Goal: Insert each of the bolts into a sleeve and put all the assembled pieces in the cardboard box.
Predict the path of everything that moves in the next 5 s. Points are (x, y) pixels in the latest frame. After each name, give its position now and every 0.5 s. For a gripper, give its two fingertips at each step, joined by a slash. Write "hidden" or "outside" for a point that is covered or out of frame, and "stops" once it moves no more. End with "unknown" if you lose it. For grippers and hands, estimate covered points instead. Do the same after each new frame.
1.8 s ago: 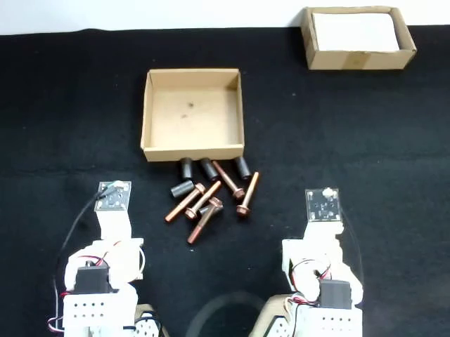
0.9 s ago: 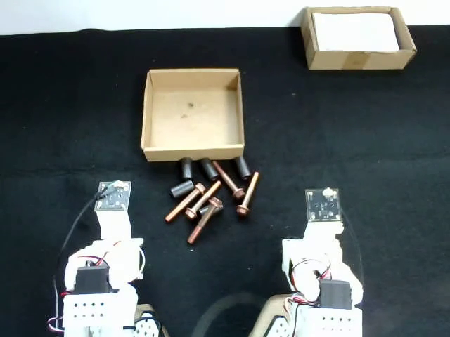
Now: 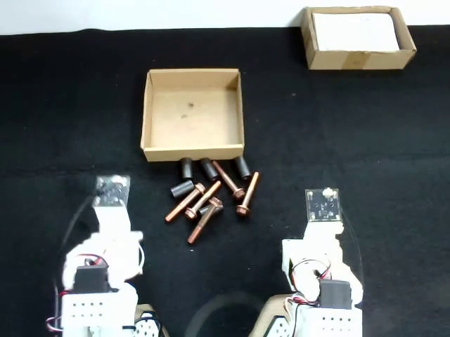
left gripper: (122, 237)/(115, 237) (120, 225)/(112, 223) (115, 217)/(107, 216) (114, 223)/(106, 221) (123, 221)/(114, 219) (126, 210)/(118, 210) (132, 205)/(123, 205) (138, 201)/(129, 201) (137, 200)/(129, 201) (137, 200)/(129, 200) (154, 202)/(144, 200)
right gripper: (307, 244)/(314, 244) (307, 244)/(314, 244) (307, 244)/(314, 244) (297, 241)/(304, 240) (297, 201)/(309, 200) (258, 177)/(275, 171) (242, 174)/(260, 166) (236, 173)/(252, 166) (246, 163)/(262, 157) (256, 152)/(271, 147) (280, 161)/(293, 159)

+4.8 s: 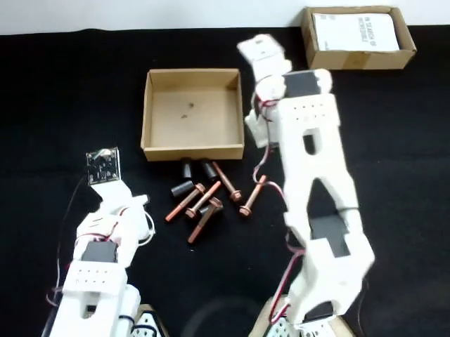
open cardboard box: (193, 114) (193, 114) (193, 114) (192, 114) (191, 110) (190, 105) stops
copper bolt: (253, 196) hidden hidden hidden hidden (251, 156) (251, 156) (251, 156) (251, 158) stops
copper bolt: (226, 182) hidden hidden hidden hidden hidden hidden (208, 150) (208, 150) (208, 150) hidden
left gripper: (136, 199)/(129, 200) (179, 205)/(166, 201) (222, 210)/(203, 201) (256, 210)/(232, 198) (252, 190)/(230, 180) (248, 170)/(227, 162) (246, 160)/(226, 162) (244, 152)/(226, 166) (242, 153)/(227, 168) (241, 154)/(228, 169) (237, 155)/(228, 167)
right gripper: (262, 145)/(276, 142) (306, 185)/(319, 185) (350, 225)/(362, 228) (384, 256)/(395, 262) (378, 252)/(390, 256) (373, 248)/(386, 251) (369, 246)/(382, 248) (366, 244)/(378, 246) (364, 244)/(376, 245) (362, 243)/(374, 244) (359, 242)/(372, 242)

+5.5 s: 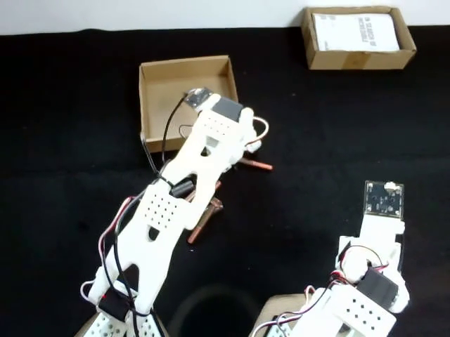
black sleeve: hidden hidden hidden (284, 192) (266, 182) (248, 171) (246, 169) hidden hidden hidden hidden
copper bolt: (249, 162) (242, 158) (234, 155) (227, 151) (227, 144) (226, 137) (240, 129) (249, 126) (251, 127) (251, 129) (252, 136)
left gripper: (233, 156)/(229, 165) (233, 149)/(227, 155) (233, 142)/(225, 144) (233, 136)/(224, 134) (235, 132)/(222, 130) (237, 129)/(221, 126) (250, 121)/(235, 117) (260, 117)/(244, 112) (262, 117)/(245, 114) (262, 119)/(245, 116) (262, 126)/(245, 122)
right gripper: (356, 240)/(369, 241) (329, 225)/(343, 224) (302, 209)/(318, 207) (275, 194)/(292, 190) (257, 185)/(274, 179) (239, 176)/(257, 169) (236, 175)/(254, 167) (236, 175)/(253, 167) (237, 176)/(253, 168) (237, 176)/(254, 168) (243, 173)/(259, 166)

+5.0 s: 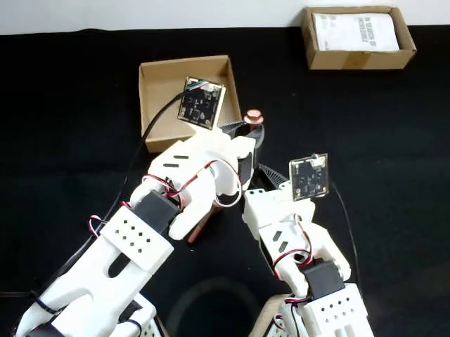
open cardboard box: (190, 103) (190, 103) (190, 103) (190, 103) (190, 103) (190, 103) (190, 103) (195, 113) stops
black sleeve: hidden hidden (252, 172) (276, 133) hidden hidden hidden hidden (198, 126) hidden hidden
copper bolt: (252, 136) (254, 154) (252, 176) (272, 143) (246, 86) hidden hidden hidden (205, 128) hidden hidden
copper bolt: hidden (208, 150) (208, 150) (208, 150) (208, 150) (208, 150) (208, 150) (209, 160) stops
left gripper: (262, 126)/(245, 122) (264, 147)/(247, 142) (264, 175)/(231, 164) (179, 163)/(169, 161) (109, 159)/(104, 158) (89, 174)/(82, 174) (95, 187)/(88, 187) (95, 187)/(88, 187) (117, 199)/(109, 200) (150, 211)/(137, 209) (178, 220)/(160, 212)
right gripper: (243, 173)/(259, 166) (245, 175)/(262, 167) (243, 175)/(261, 168) (266, 132)/(283, 135) (237, 81)/(252, 76) (192, 98)/(198, 85) (196, 125)/(200, 112) (196, 135)/(202, 116) (231, 68)/(250, 59) (299, 91)/(321, 91) (364, 176)/(383, 180)

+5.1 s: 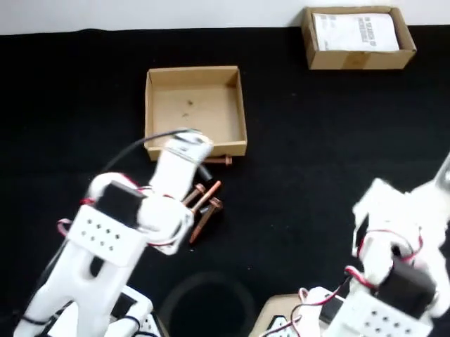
copper bolt: (205, 220) (205, 220) (205, 220) (206, 221) (202, 223) (201, 215) (223, 219) (239, 231) (241, 236) (243, 242) (243, 242)
left gripper: (184, 221)/(165, 213) (214, 215)/(195, 202) (220, 213)/(201, 199) (218, 212)/(203, 201) (213, 211)/(202, 206) (209, 204)/(200, 201) (218, 213)/(209, 208) (233, 223)/(221, 212) (238, 221)/(223, 207) (238, 217)/(221, 203) (253, 233)/(239, 216)
right gripper: (377, 193)/(395, 198) (388, 225)/(404, 226) (387, 227)/(401, 227) (387, 227)/(401, 227) (387, 227)/(401, 227) (372, 220)/(385, 221) (359, 214)/(370, 214) (357, 212)/(368, 212) (357, 215)/(368, 215) (356, 219)/(366, 220) (353, 216)/(364, 216)

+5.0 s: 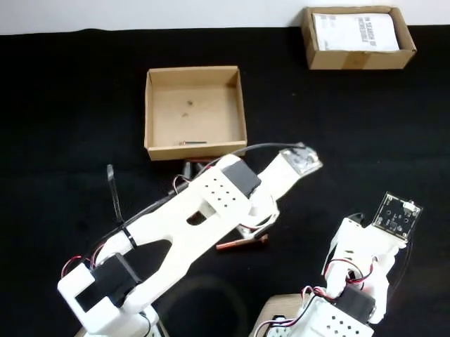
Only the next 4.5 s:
copper bolt: (243, 242) (243, 242) (243, 241) (243, 240) hidden (237, 208) (184, 207) (131, 206) (88, 203) (89, 191)
left gripper: (253, 233)/(239, 216) (253, 241)/(241, 223) (254, 246)/(244, 229) (255, 241)/(248, 229) (256, 225)/(251, 217) (247, 205)/(240, 199) (190, 200)/(180, 199) (133, 195)/(119, 199) (87, 190)/(69, 198) (91, 180)/(74, 187)
right gripper: (353, 216)/(364, 216) (354, 213)/(365, 213) (357, 209)/(367, 208) (363, 205)/(373, 205) (363, 205)/(374, 205) (339, 202)/(351, 202) (306, 203)/(319, 198) (274, 204)/(288, 193) (245, 203)/(257, 187) (237, 206)/(242, 188)

